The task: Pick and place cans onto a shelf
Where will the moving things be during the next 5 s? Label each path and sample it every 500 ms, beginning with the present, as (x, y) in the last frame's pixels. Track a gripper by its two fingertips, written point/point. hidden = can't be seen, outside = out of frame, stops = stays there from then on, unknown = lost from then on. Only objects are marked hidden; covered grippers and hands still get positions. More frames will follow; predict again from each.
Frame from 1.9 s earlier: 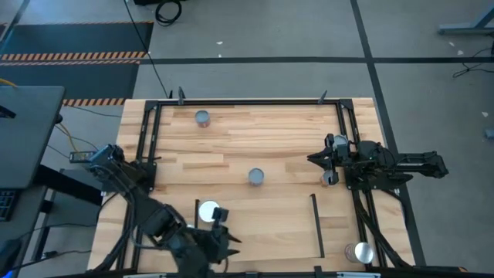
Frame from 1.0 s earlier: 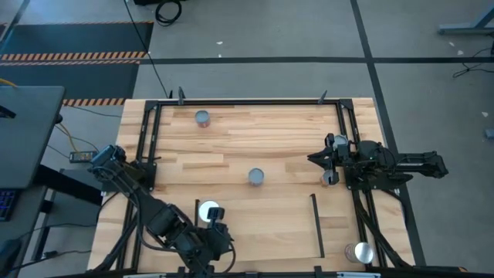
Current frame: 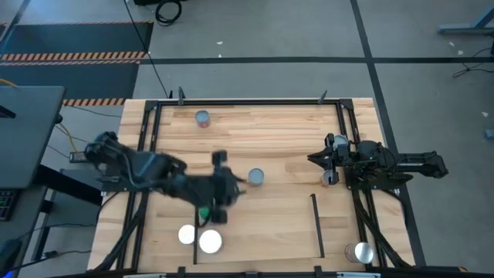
robot's left gripper: (246, 184)/(246, 193) (213, 156)/(215, 164) (175, 200)/(175, 210) (156, 230)/(156, 239) (167, 238)/(167, 238) (171, 236)/(171, 241) (177, 220)/(178, 238) (173, 218)/(174, 237) (183, 230)/(181, 248) (193, 227)/(192, 245) (193, 228)/(191, 246)

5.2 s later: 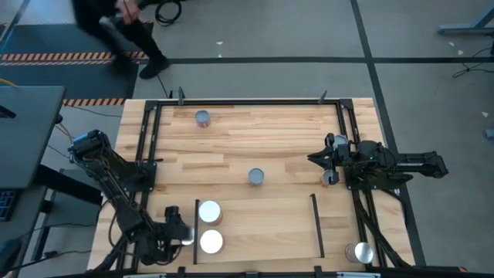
tall can with yellow label: (187, 235) (180, 240) (178, 242) (179, 241) (180, 241) (179, 233) (178, 225) (245, 195) (251, 187) (247, 204) (247, 210)
robot's left gripper: (187, 227)/(186, 245) (176, 233)/(173, 250) (175, 233)/(172, 254) (188, 229)/(187, 250) (185, 234)/(183, 252) (165, 231)/(156, 253) (187, 214)/(173, 240) (251, 187)/(239, 207) (256, 180)/(249, 197) (253, 199)/(246, 219) (252, 200)/(249, 220)

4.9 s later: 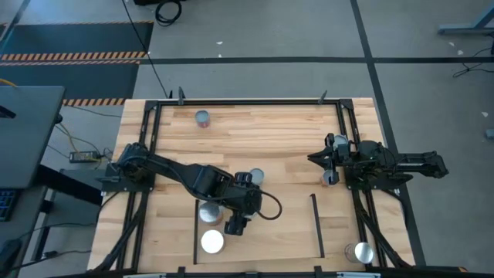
tall can with yellow label: (248, 208) (243, 216) (239, 213) stops
robot's left gripper: (253, 199)/(250, 219) (248, 207)/(244, 228) (243, 203)/(239, 223) (241, 200)/(237, 222) (243, 198)/(240, 222) (269, 199)/(264, 225) (294, 185)/(286, 206) (291, 138)/(289, 153) (293, 136)/(291, 152) (291, 128)/(291, 148) (278, 104)/(283, 124)

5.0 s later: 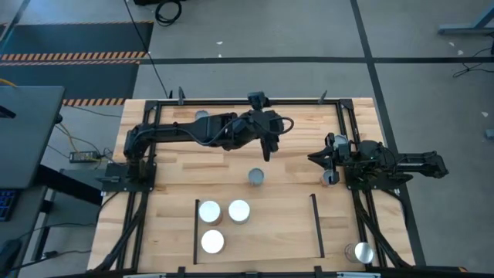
robot's left gripper: (278, 104)/(283, 124) (271, 94)/(279, 115) (230, 92)/(238, 113) (230, 97)/(236, 120) (225, 113)/(232, 130) (236, 125)/(239, 143) (244, 125)/(246, 144) (244, 125)/(247, 143) (246, 114)/(250, 133) stops
robot's right gripper: (308, 158)/(307, 156) (308, 158)/(307, 156) (308, 158)/(308, 156) (308, 158)/(308, 155) (308, 158)/(308, 155) (308, 158)/(308, 155) (308, 158)/(308, 155) (308, 153)/(308, 151) (319, 136)/(319, 134) (316, 133)/(316, 132) (319, 172)/(319, 172)

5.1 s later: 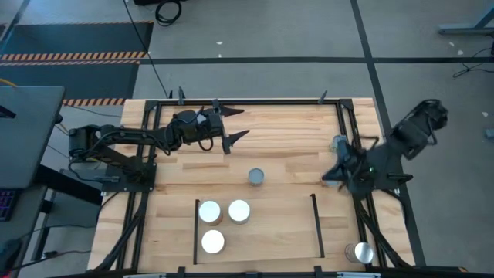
tall can with blue label: (360, 253) (360, 253) hidden hidden hidden hidden hidden (344, 235) (306, 218) (290, 224) (283, 222)
robot's right gripper: (322, 181)/(322, 181) (354, 228)/(354, 227) (365, 257)/(364, 240) (372, 262)/(369, 237) (364, 264)/(360, 239) (363, 261)/(360, 240) (371, 258)/(367, 239) (363, 244)/(359, 224) (322, 229)/(313, 209) (307, 228)/(298, 209) (293, 225)/(282, 205)

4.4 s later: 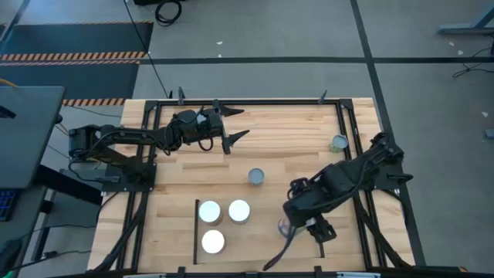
tall can with blue label: (292, 224) (284, 222) (276, 220) (270, 219) (270, 219) (266, 225) (261, 231) (257, 235) (247, 240) stops
robot's right gripper: (310, 230)/(301, 210) (296, 226)/(286, 207) (287, 225)/(277, 206) (282, 228)/(271, 207) (293, 204)/(285, 182) (275, 217)/(268, 195) (291, 220)/(284, 199) (269, 232)/(262, 210) (259, 237)/(255, 214) (268, 248)/(267, 225) (256, 250)/(260, 228)

